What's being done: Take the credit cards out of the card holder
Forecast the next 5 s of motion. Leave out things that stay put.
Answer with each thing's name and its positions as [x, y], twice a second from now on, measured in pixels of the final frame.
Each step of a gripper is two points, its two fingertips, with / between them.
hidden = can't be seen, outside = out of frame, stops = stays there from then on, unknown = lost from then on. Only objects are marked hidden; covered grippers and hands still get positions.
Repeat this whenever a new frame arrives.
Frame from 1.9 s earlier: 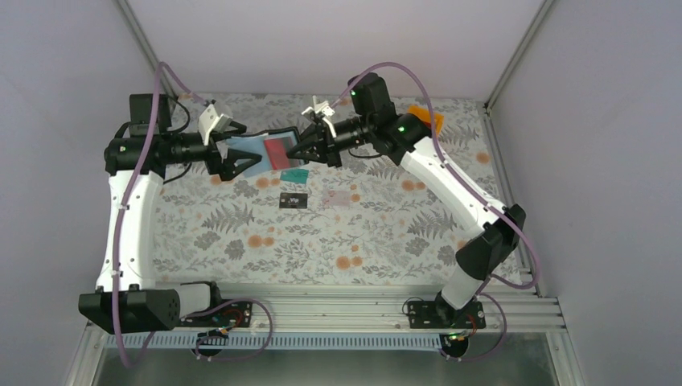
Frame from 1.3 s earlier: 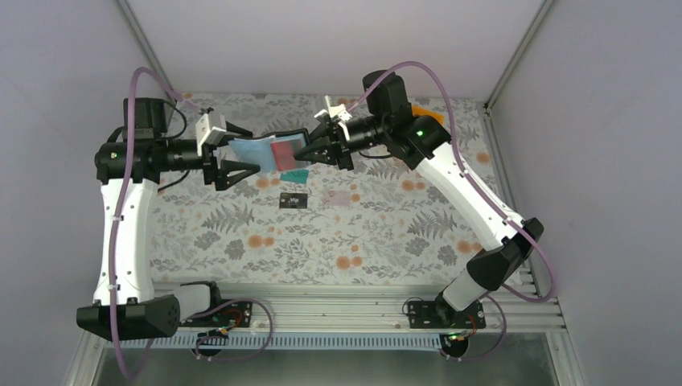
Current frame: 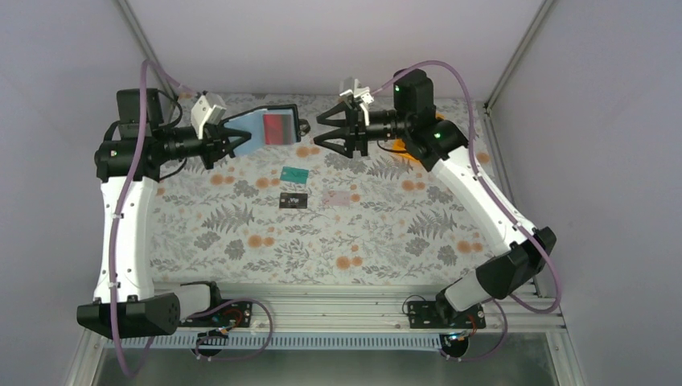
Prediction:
red credit card: [278, 129] [271, 121] [278, 127] [275, 140] [280, 142] [281, 141] [281, 140] [273, 145] [276, 139] stops
robot's left gripper: [248, 132]/[249, 134] [241, 124]/[242, 127] [248, 137]/[249, 140] [248, 144]/[249, 147] [250, 148]/[250, 151] [252, 153]/[252, 156] [250, 147]/[251, 150] [247, 141]/[248, 144] stops
robot's right gripper: [314, 141]/[317, 121] [293, 155]/[293, 128] [284, 140]/[286, 127] [290, 156]/[289, 153] [288, 153]/[286, 148] [297, 161]/[296, 160] [291, 148]/[291, 137] [288, 162]/[287, 151] [283, 149]/[285, 138] [288, 149]/[293, 130] [288, 148]/[293, 130]

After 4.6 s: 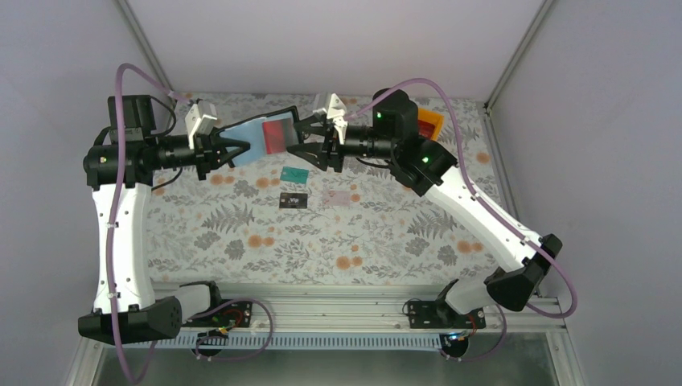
card holder with blue sleeves: [261, 135] [261, 138] [261, 139] [261, 139] [259, 137] [258, 136] [256, 134] [253, 135] [250, 127] [249, 128] [254, 135]
red credit card: [277, 135] [277, 141] [275, 144] [269, 144] [263, 141] [251, 144] [257, 144] [250, 144] [248, 131] [252, 137] [252, 145]
blue credit card: hidden [280, 135] [280, 138] [278, 138] [275, 136] [273, 135] [272, 130] [269, 132] [264, 121] hidden hidden
robot's right gripper: [288, 149]/[294, 127] [288, 149]/[291, 135] [280, 152]/[281, 143] [269, 157]/[271, 146] [263, 168]/[268, 139] [256, 169]/[260, 145] [254, 154]/[264, 126] [252, 169]/[255, 142] [249, 151]/[258, 131] [244, 143]/[249, 133] [253, 155]/[255, 146]

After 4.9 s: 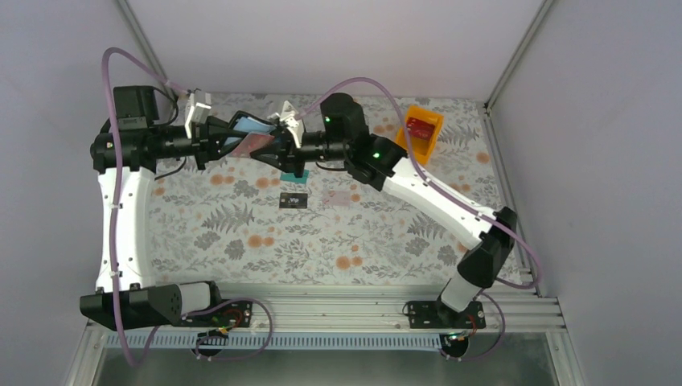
card holder with blue sleeves: [254, 134] [262, 141] [270, 140] [278, 140] [276, 137] [271, 134] stops
red credit card: [252, 145] [254, 149] [261, 148] [271, 146] [269, 143] [263, 140] [260, 139] [260, 138] [262, 139] [266, 140] [272, 140]
blue credit card: hidden [279, 157] [287, 154] [296, 149] [294, 143] [289, 137] [287, 135] [286, 134] [285, 135] [283, 138] [281, 140]
robot's left gripper: [249, 133]/[250, 136] [250, 134]/[250, 138] [248, 132]/[251, 152] [250, 133]/[252, 155] [261, 146]/[261, 159] [252, 141]/[252, 144] stops
robot's right gripper: [251, 154]/[254, 146] [257, 148]/[258, 147] [269, 147]/[269, 146] [276, 144]/[276, 143] [275, 141]/[275, 141] [275, 151]/[275, 141] [273, 145]/[272, 140] [271, 142]/[271, 142] [275, 140]/[275, 139] [278, 143]/[278, 142] [283, 142]/[283, 141]

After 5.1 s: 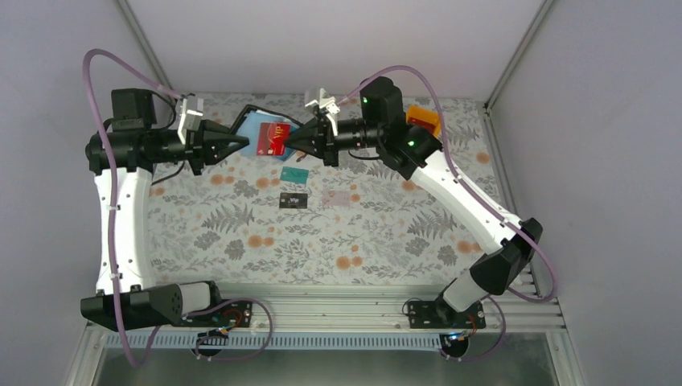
card holder with blue sleeves: [267, 133] [252, 117] [243, 111] [246, 114] [249, 117] [251, 119] [251, 120] [252, 121] [252, 119] [252, 98] [256, 101]
red credit card: [273, 140] [311, 116] [349, 108] [376, 116] [403, 124] [418, 128] [417, 127] [417, 127] [418, 129] hidden hidden
blue credit card: [280, 140] [264, 124] [255, 119] [258, 122] [261, 125] [263, 127] [264, 128] [264, 128] [264, 127] [268, 107] [272, 111]
robot's left gripper: [247, 137]/[247, 140] [235, 120]/[236, 122] [230, 119]/[232, 119] [232, 119]/[234, 120] [235, 121]/[236, 122] [236, 122]/[237, 123] [237, 123]/[238, 123] [238, 123]/[239, 124] [238, 123]/[239, 124] [231, 100]/[232, 102] [228, 107]/[229, 110]
robot's right gripper: [285, 141]/[285, 140] [313, 123]/[313, 123] [374, 105]/[374, 105] [409, 104]/[409, 104] [425, 112]/[425, 113] [422, 116]/[422, 117] [420, 125]/[420, 125] [420, 121]/[419, 126] [419, 102]/[418, 112] [300, 68]/[322, 65] [287, 130]/[287, 93]

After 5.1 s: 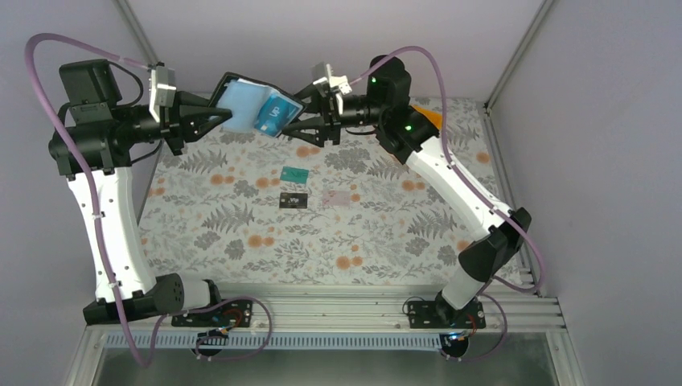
card holder with blue sleeves: [258, 104] [257, 95] [266, 94] [261, 107] [246, 117] [246, 121] [247, 121] [247, 121] [247, 120] [247, 119] [253, 120]
blue credit card: [274, 114] [274, 100] [278, 101] [271, 115] [258, 126] [258, 130] stops
robot's left gripper: [229, 108]/[229, 112] [219, 95]/[232, 111] [210, 103]/[224, 110] [251, 122]/[257, 129] [245, 122]/[249, 127] [249, 124]/[252, 130] [248, 126]/[248, 127] [247, 130]/[247, 131] [242, 128]/[242, 129] stops
robot's right gripper: [283, 130]/[281, 107] [280, 105]/[280, 103] [305, 106]/[307, 105] [268, 124]/[270, 123] [264, 134]/[265, 132] [264, 136]/[264, 134] [266, 132]/[266, 130] [267, 139]/[267, 134] [270, 138]/[270, 134] [274, 137]/[274, 135] [277, 138]/[277, 136]

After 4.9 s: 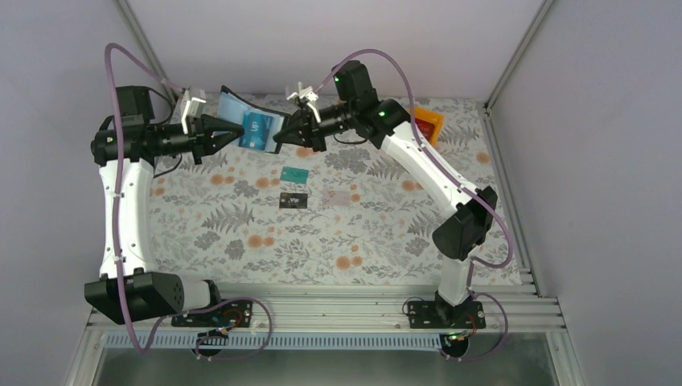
card holder with blue sleeves: [252, 121] [261, 120] [306, 101] [345, 87] [366, 81] [373, 81] [371, 82] [370, 82] [368, 81] [368, 80] [355, 82]
blue credit card: [254, 130] [251, 126] [261, 143] [297, 157] [331, 160] [336, 172] stops
robot's left gripper: [241, 129]/[241, 130] [241, 125]/[242, 126] [230, 125]/[231, 126] [295, 167]/[295, 168] [328, 156]/[328, 157] [335, 167]/[335, 168] [335, 175]/[335, 176] [335, 176]/[335, 177] [337, 167]/[337, 173] [344, 150]/[344, 161] [305, 135]/[306, 164]
robot's right gripper: [276, 137]/[276, 136] [283, 138]/[283, 136] [327, 112]/[328, 111] [353, 98]/[354, 98] [377, 93]/[378, 93] [379, 96]/[380, 95] [377, 98]/[378, 97] [376, 98]/[377, 98] [374, 99]/[375, 99] [373, 99]/[375, 99] [364, 100]/[365, 99]

